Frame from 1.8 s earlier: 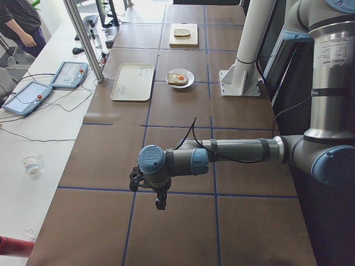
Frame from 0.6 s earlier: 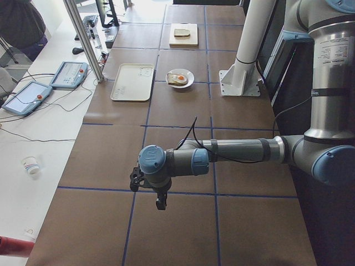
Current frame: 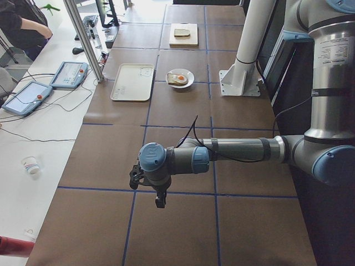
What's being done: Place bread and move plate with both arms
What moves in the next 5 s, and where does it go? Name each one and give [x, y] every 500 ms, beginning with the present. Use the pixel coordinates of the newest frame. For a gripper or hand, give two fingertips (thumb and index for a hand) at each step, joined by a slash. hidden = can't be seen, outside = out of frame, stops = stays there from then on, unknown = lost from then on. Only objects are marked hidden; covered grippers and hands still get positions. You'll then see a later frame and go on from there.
human hand on the left: [52, 34]/[50, 38] [45, 33]/[44, 37] [39, 33]/[38, 36] [40, 32]/[39, 36] [43, 32]/[41, 35] [46, 31]/[44, 34] [48, 30]/[47, 33] stops
robot's right gripper: [177, 2]/outside [177, 5]/[177, 2] [177, 15]/[178, 12] [179, 24]/[180, 20] [181, 28]/[181, 25] [181, 30]/[182, 27] [181, 31]/[182, 28] [181, 31]/[182, 29] [182, 31]/[182, 30] [181, 30]/[181, 30] [179, 25]/[179, 25]

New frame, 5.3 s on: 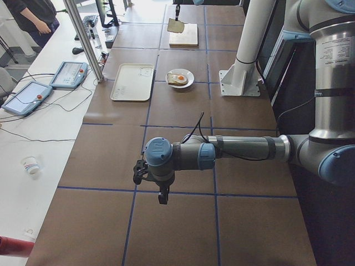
plain bread slice: [176, 26] [170, 33] [167, 44] [173, 60] [178, 75] stops
human hand on the left: [50, 30]/[48, 33] [51, 30]/[49, 33] [51, 30]/[49, 33] [48, 32]/[46, 35] [46, 34]/[44, 37] [46, 34]/[44, 37] [45, 34]/[43, 37] [43, 35]/[41, 38] [46, 34]/[44, 37] stops
robot's left gripper: [166, 199]/[169, 179] [167, 198]/[170, 177] [166, 196]/[169, 175] [166, 194]/[169, 173] [166, 194]/[169, 173] [164, 191]/[168, 171] [162, 187]/[166, 167] [159, 165]/[161, 146] [160, 134]/[160, 117] [166, 110]/[164, 95] [177, 93]/[174, 80]
robot's right gripper: [176, 21]/[176, 21] [167, 24]/[167, 24] [168, 40]/[168, 40] [175, 60]/[175, 60] [179, 70]/[179, 70] [179, 72]/[179, 72] [174, 67]/[175, 63] [170, 53]/[171, 47] [166, 35]/[166, 29] [165, 19]/[164, 13] [168, 11]/[167, 6]

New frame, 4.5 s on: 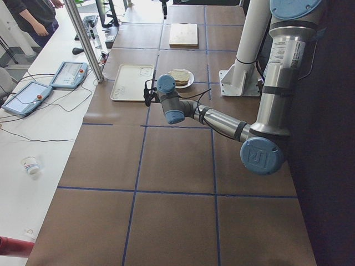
plain bread slice: [178, 76] [178, 76] [178, 76] [178, 76] [178, 76] [178, 76] [178, 75] [178, 75] [176, 73] [170, 66] [163, 60]
round white plate: [180, 78] [180, 78] [180, 78] [180, 78] [180, 78] [180, 78] [180, 78] [179, 77] [178, 76] [172, 70] [165, 63]
toast with fried egg: [177, 79] [177, 79] [177, 79] [177, 79] [177, 79] [177, 79] [177, 79] [177, 78] [176, 76] [169, 70] [163, 64]
human hand on the left: [49, 33]/[46, 36] [48, 33]/[46, 36] [47, 32]/[45, 35] [46, 33]/[44, 36] [43, 34]/[41, 37] [39, 36]/[38, 39] [41, 37]/[39, 39] [42, 37]/[40, 40] [43, 37]/[41, 40] [46, 36]/[44, 39] [49, 35]/[47, 38]
robot's left gripper: [165, 111]/[163, 96] [176, 94]/[173, 81] [184, 88]/[181, 77] [184, 89]/[182, 81] [184, 89]/[182, 83] [185, 89]/[183, 83] [186, 88]/[184, 83] [186, 87]/[184, 83] [184, 82]/[184, 81] [180, 76]/[180, 75] [173, 68]/[173, 68]
robot's right gripper: [165, 20]/[164, 14] [168, 11]/[167, 6] [169, 10]/[168, 6] [172, 8]/[170, 3] stops

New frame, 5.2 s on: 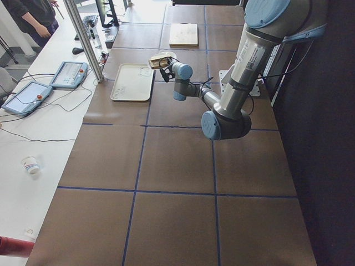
plain bread slice: [161, 58] [143, 66] [130, 73] [129, 76] stops
round white plate: [163, 61] [145, 70] [132, 77] [131, 80] stops
toast with fried egg: [161, 62] [143, 71] [130, 77] [129, 80] stops
robot's left gripper: [170, 66]/[169, 65] [153, 70]/[152, 69] [141, 78]/[140, 78] [140, 80]/[139, 79] [143, 90]/[138, 79] [142, 97]/[139, 84] [142, 120]/[144, 108] [137, 136]/[143, 123] [135, 162]/[145, 148] [147, 201]/[156, 182] [152, 206]/[160, 186]

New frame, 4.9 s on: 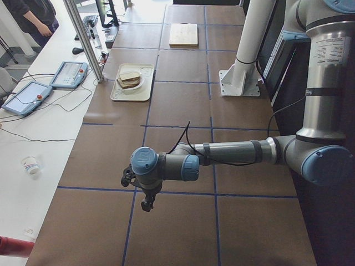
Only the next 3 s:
robot's left gripper: [152, 207]/[160, 187] [152, 203]/[158, 183] [154, 204]/[160, 184] [157, 206]/[163, 186] [160, 206]/[165, 185] [161, 201]/[166, 180] [162, 201]/[166, 181]

